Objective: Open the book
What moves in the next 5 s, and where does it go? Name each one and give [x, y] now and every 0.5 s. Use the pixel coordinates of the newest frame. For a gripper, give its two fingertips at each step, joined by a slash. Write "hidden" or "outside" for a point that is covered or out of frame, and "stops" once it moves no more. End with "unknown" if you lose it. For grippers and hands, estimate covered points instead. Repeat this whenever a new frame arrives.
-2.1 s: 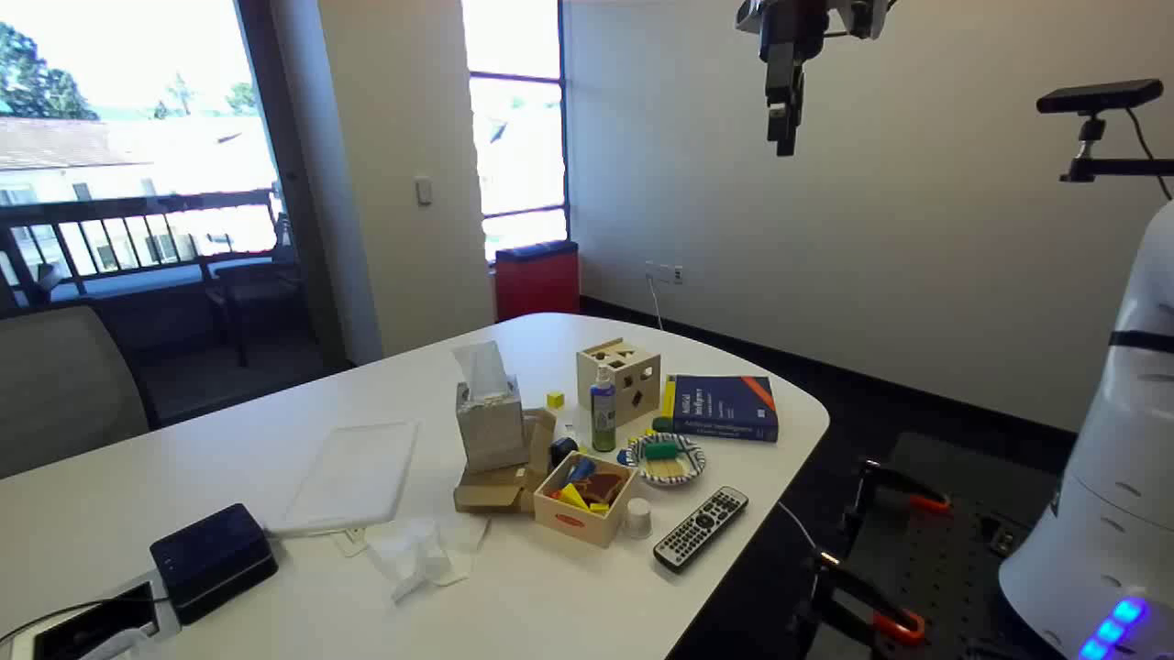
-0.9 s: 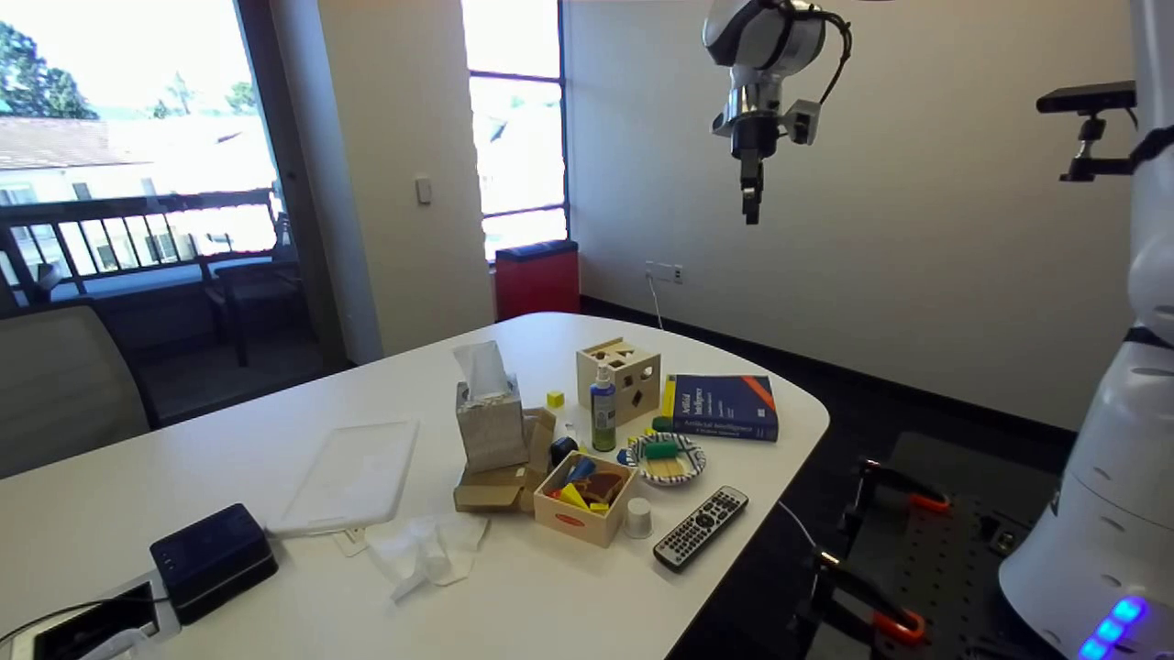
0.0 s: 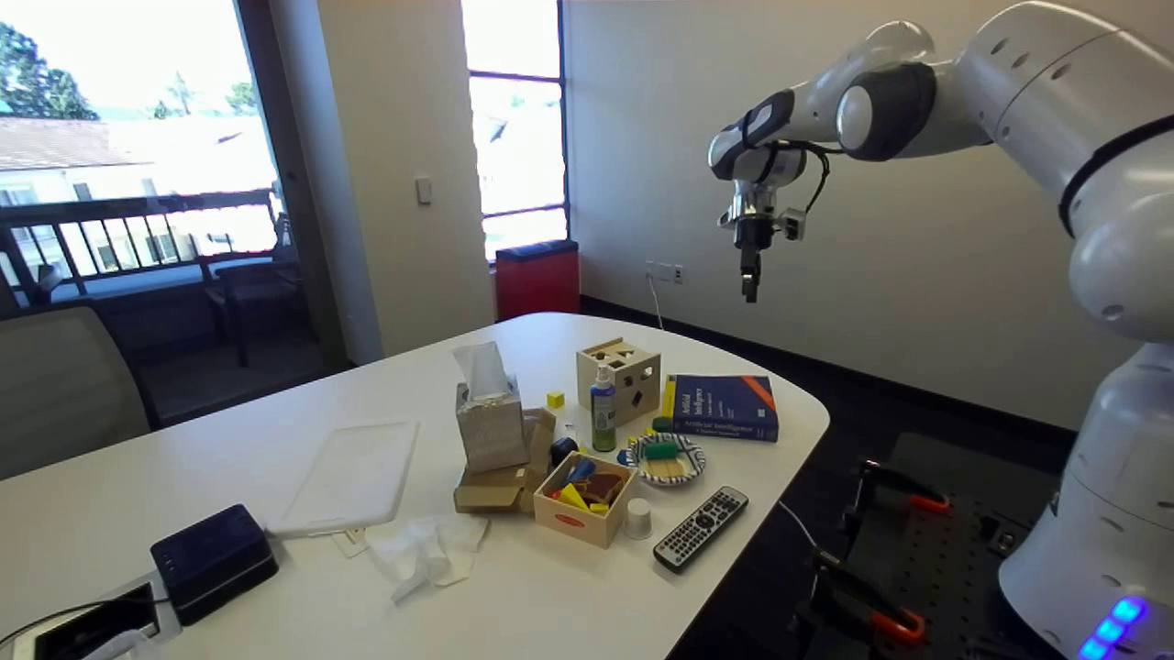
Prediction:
gripper: [751, 303]/[748, 296] [754, 333]/[751, 325] [750, 353]/[745, 345] [750, 360]/[744, 354] [751, 358]/[741, 353] [751, 357]/[741, 352] [749, 357]/[738, 352] [737, 365]/[725, 363] [731, 375]/[720, 374] [731, 376]/[719, 377] [737, 388]/[726, 385]

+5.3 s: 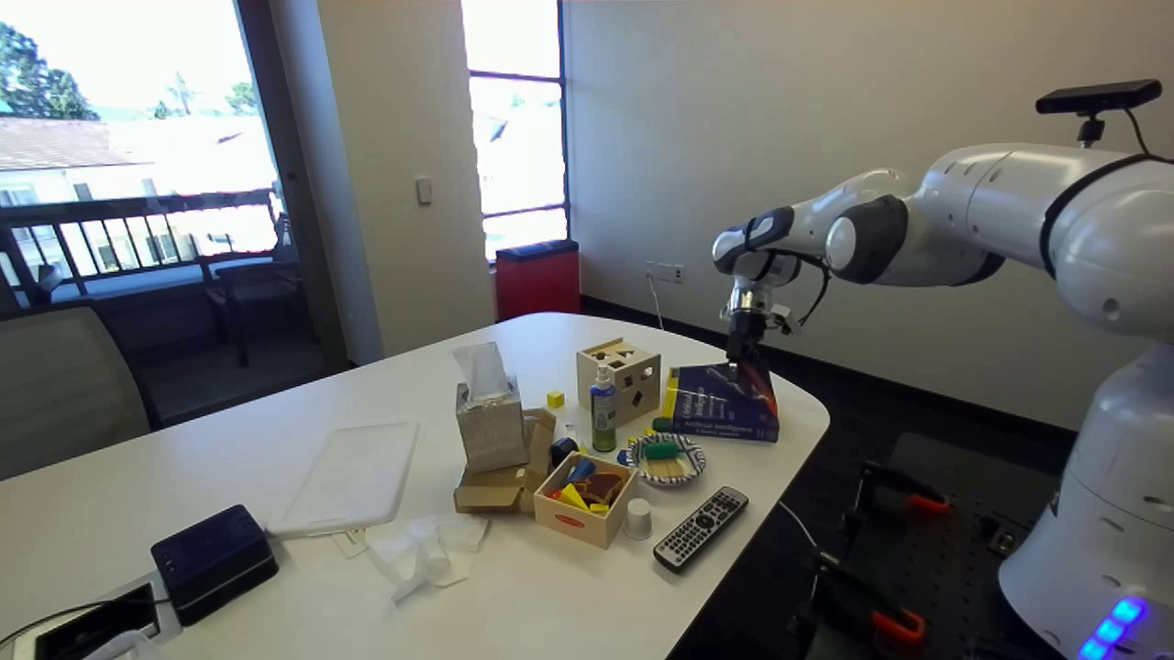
dark blue textbook: [721, 401] [718, 403] [715, 405] [712, 406] [711, 403] [710, 398] [708, 403] [709, 411] [703, 422] [696, 427] [693, 427]
gripper: [744, 392]/[734, 384] [743, 392]/[737, 381] [733, 392]/[730, 382] [728, 391]/[729, 381] [733, 391]/[743, 377] [739, 394]/[754, 376] [729, 398]/[745, 380] [714, 417]/[730, 402] [705, 430]/[715, 421] [695, 424]/[699, 420] [682, 411]/[679, 415]

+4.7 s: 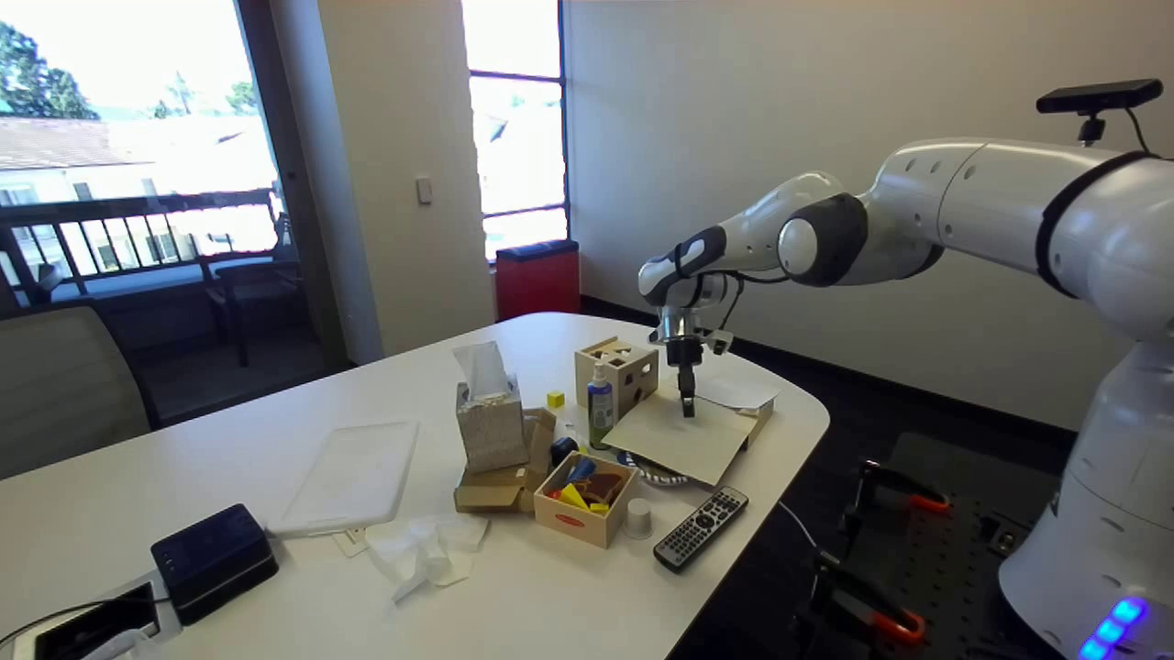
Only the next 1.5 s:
gripper: [689, 419]/[690, 418] [679, 407]/[674, 413] [678, 395]/[669, 404] [685, 378]/[672, 387]

